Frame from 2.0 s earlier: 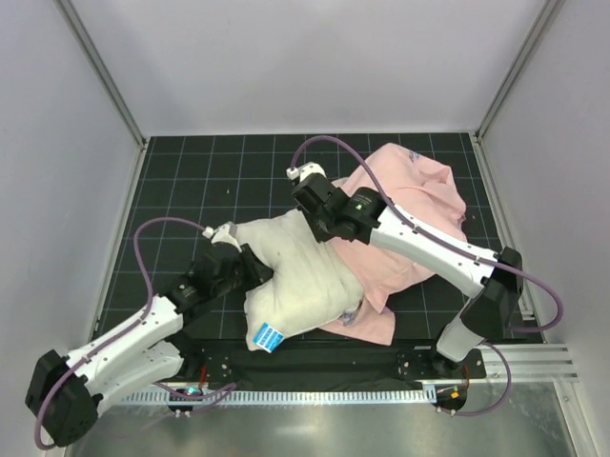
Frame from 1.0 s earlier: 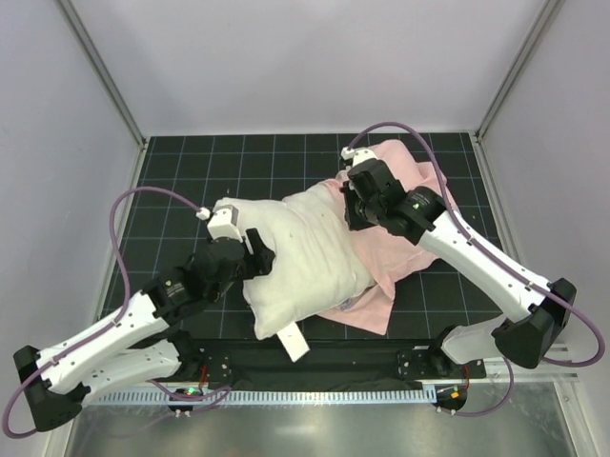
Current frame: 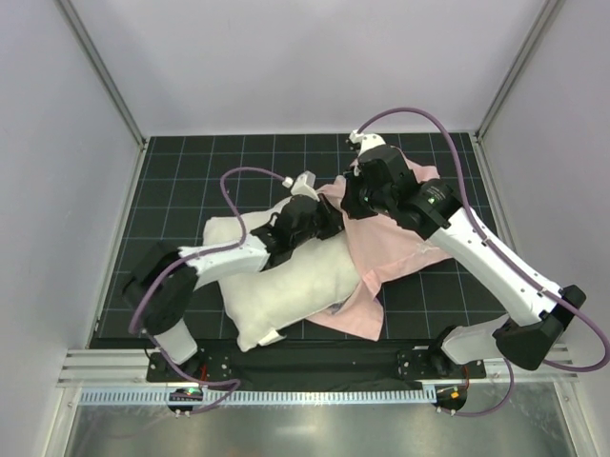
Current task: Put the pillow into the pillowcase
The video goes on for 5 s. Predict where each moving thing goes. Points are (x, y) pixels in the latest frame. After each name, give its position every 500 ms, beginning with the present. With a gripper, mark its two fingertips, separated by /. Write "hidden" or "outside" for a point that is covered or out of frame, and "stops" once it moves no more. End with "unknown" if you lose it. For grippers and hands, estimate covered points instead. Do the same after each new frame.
white pillow: (288, 267) (294, 260) (281, 273) (275, 276) (279, 274) (296, 267) (305, 264) (302, 265) (300, 265) (297, 261) (294, 248)
pink pillowcase: (386, 235) (388, 230) (380, 236) (374, 240) (372, 239) (376, 225) (384, 217) (387, 220) (388, 221) (389, 220) (398, 258)
robot's left gripper: (350, 220)/(350, 219) (375, 206)/(375, 205) (330, 222)/(347, 212) (222, 246)/(250, 232) (218, 282)/(242, 266) (265, 250)/(266, 250) (276, 253)/(277, 253) (273, 253)/(274, 253) (265, 251)/(266, 251) (266, 248)/(267, 248) (290, 216)/(291, 216)
robot's right gripper: (342, 205)/(343, 204) (326, 208)/(327, 208) (340, 193)/(341, 193) (329, 201)/(330, 201) (315, 215)/(316, 215) (278, 212)/(279, 211) (298, 236)/(299, 235) (305, 239)/(325, 231) (355, 271)/(378, 264) (370, 272)/(371, 272) (315, 264)/(316, 264)

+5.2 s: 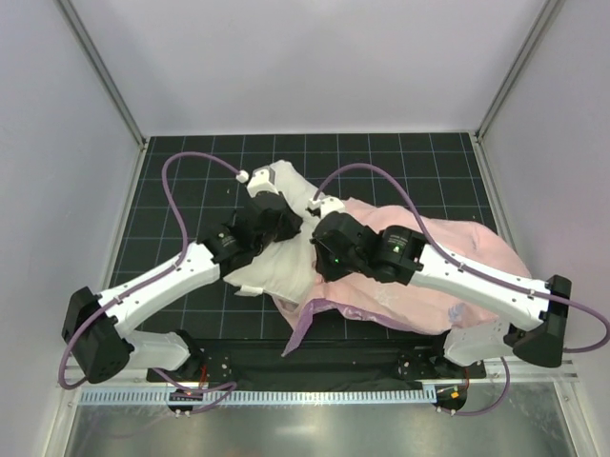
white pillow: (294, 244) (304, 267) (307, 274) (314, 284) (316, 287) (321, 280) (315, 248) (304, 243) (300, 244) (297, 244) (295, 243)
pink pillowcase: (402, 275) (416, 276) (419, 283) (424, 286) (425, 286) (416, 275) (378, 212) (352, 194) (350, 192) (349, 191) (382, 216)
robot's left gripper: (300, 221)/(300, 220) (297, 249)/(297, 249) (291, 255)/(291, 255) (301, 274)/(301, 274) (300, 275)/(301, 274) (306, 269)/(306, 269) (324, 230)/(325, 230) (291, 237)/(292, 237) (280, 236)/(281, 235) (278, 235)/(279, 234) (289, 231)/(289, 230)
robot's right gripper: (318, 268)/(319, 267) (320, 273)/(335, 267) (335, 235)/(362, 229) (332, 215)/(358, 207) (360, 230)/(370, 227) (325, 213)/(326, 213) (298, 179)/(299, 178) (304, 202)/(328, 194) (353, 247)/(380, 239) (369, 235)/(370, 234) (334, 269)/(335, 269)

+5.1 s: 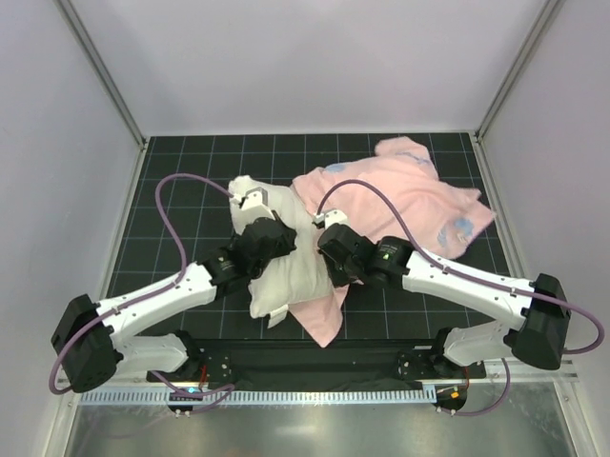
white pillow: (295, 243) (300, 252) (301, 253) (304, 245) (308, 227) (309, 226) (319, 202) (286, 214) (283, 228) (290, 237) (287, 237)
pink pillowcase: (386, 219) (410, 252) (408, 254) (404, 248) (395, 231) (390, 205) (406, 135) (344, 217) (354, 232) (377, 228) (378, 226)
robot's left gripper: (293, 232)/(294, 232) (265, 241)/(293, 232) (256, 267)/(285, 260) (289, 259)/(290, 258) (312, 211)/(313, 211) (311, 234)/(311, 234) (319, 211)/(319, 211) (280, 206)/(281, 206) (292, 225)/(293, 225) (259, 251)/(287, 244) (197, 253)/(226, 235)
robot's right gripper: (330, 275)/(331, 274) (334, 273)/(354, 265) (321, 235)/(348, 225) (321, 217)/(322, 216) (299, 183)/(300, 182) (287, 198)/(288, 197) (275, 179)/(276, 179) (272, 186)/(273, 186) (282, 208)/(283, 208) (300, 220)/(317, 214) (261, 255)/(290, 236)

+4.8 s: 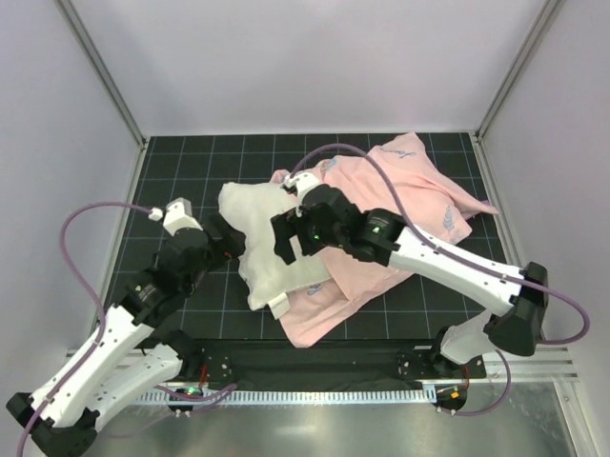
white pillow: (287, 237) (288, 237) (306, 210) (313, 200) (318, 186) (321, 177) (328, 178) (334, 160) (318, 156) (283, 191) (295, 188)
pink pillowcase: (378, 227) (378, 226) (377, 222) (381, 221) (380, 217) (382, 215) (387, 217) (380, 210) (289, 212) (235, 234) (258, 221)
robot's left gripper: (212, 248)/(242, 234) (174, 261)/(199, 238) (204, 268)/(230, 249) (245, 272)/(268, 255) (263, 271)/(284, 253) (287, 261)/(304, 245) (314, 232)/(314, 232) (294, 171)/(294, 171) (240, 78)/(240, 78) (326, 61)/(326, 61) (328, 56)/(328, 56)
robot's right gripper: (276, 250)/(304, 233) (260, 245)/(276, 234) (301, 203)/(302, 202) (313, 190)/(315, 189) (319, 173)/(320, 173) (330, 157)/(332, 157) (342, 156)/(343, 156) (357, 159)/(359, 159) (382, 111)/(384, 111) (278, 209)/(279, 208) (313, 185)/(314, 184)

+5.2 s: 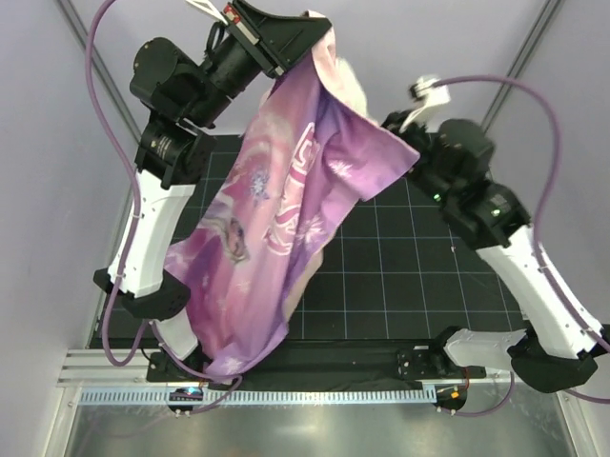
white pillow: (305, 181) (334, 163) (343, 167) (316, 206) (290, 245) (291, 259) (319, 254) (347, 257) (355, 270) (357, 273) (360, 274)
pink pillowcase: (272, 211) (339, 222) (379, 233) (374, 245) (369, 256) (370, 261) (371, 270) (386, 282) (406, 288) (408, 290) (411, 290)
robot's left gripper: (329, 20)/(329, 20) (312, 12)/(312, 12) (268, 174)/(268, 174) (248, 247)/(248, 247) (241, 254)/(241, 254) (217, 256)/(217, 256) (208, 257)/(208, 257) (208, 252)/(214, 249) (240, 267)/(267, 258) (260, 278)/(287, 272) (303, 266)/(304, 266)
robot's right gripper: (354, 137)/(355, 137) (404, 83)/(406, 82) (309, 216)/(310, 216) (286, 268)/(303, 253) (239, 229)/(261, 212) (239, 240)/(261, 226) (315, 235)/(317, 234) (338, 235)/(340, 235) (342, 255)/(344, 254) stops

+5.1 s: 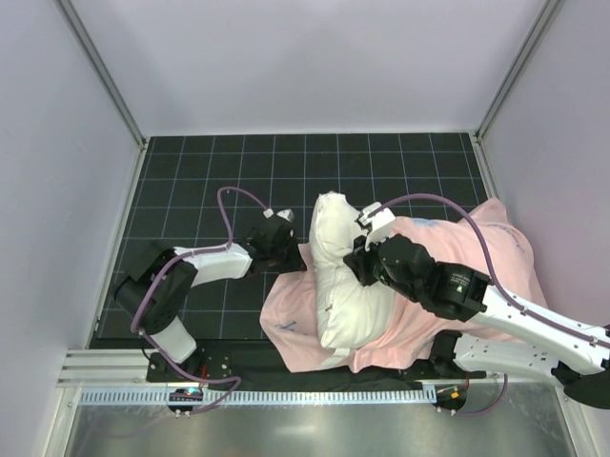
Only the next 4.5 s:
white pillow: (360, 274) (357, 265) (340, 244) (333, 236) (334, 232) (337, 234) (343, 234) (355, 231) (371, 230) (385, 231)
pink pillowcase: (412, 290) (405, 283) (380, 260) (367, 240) (372, 239) (385, 241) (396, 242) (405, 242) (412, 244) (418, 244)
robot's left gripper: (304, 266)/(304, 266) (285, 227)/(285, 227) (263, 188)/(263, 188) (217, 183)/(217, 183) (226, 204)/(228, 203) (243, 231)/(260, 227) (276, 244)/(293, 240) (305, 241)/(320, 237) (330, 231)/(347, 228) (358, 226)/(360, 226)
robot's right gripper: (347, 256)/(349, 255) (340, 245)/(342, 244) (325, 228)/(327, 226) (343, 221)/(345, 220) (327, 217)/(329, 215) (317, 223)/(319, 222) (328, 211)/(330, 210) (345, 206)/(347, 205) (368, 205)/(370, 205) (390, 206)/(392, 206)

